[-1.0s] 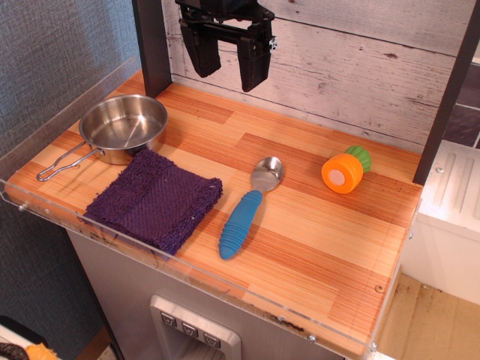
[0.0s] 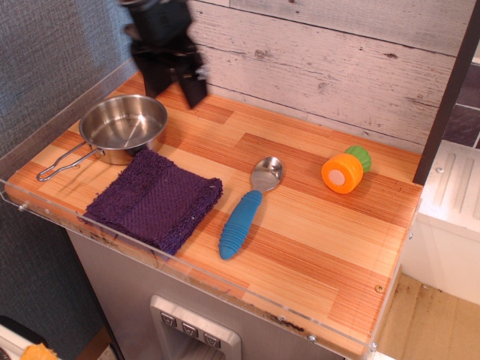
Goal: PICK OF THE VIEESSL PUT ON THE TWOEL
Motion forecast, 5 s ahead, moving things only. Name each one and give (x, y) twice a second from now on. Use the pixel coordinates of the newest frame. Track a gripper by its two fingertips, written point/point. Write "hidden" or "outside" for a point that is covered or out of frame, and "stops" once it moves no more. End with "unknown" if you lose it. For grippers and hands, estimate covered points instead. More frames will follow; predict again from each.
small steel saucepan: (121, 131) (133, 126) (144, 120) (160, 105) (185, 82) (174, 131) (172, 157) (157, 173) (151, 182) stops
black robot gripper: (157, 94)/(197, 103) (166, 116)/(197, 127) (175, 128)/(192, 139) (180, 114)/(194, 124) (197, 88)/(209, 102) (185, 141)/(194, 154) (181, 172)/(186, 187) (165, 194)/(170, 210) (163, 211)/(169, 228) (151, 176)/(175, 204) (165, 148)/(215, 173)

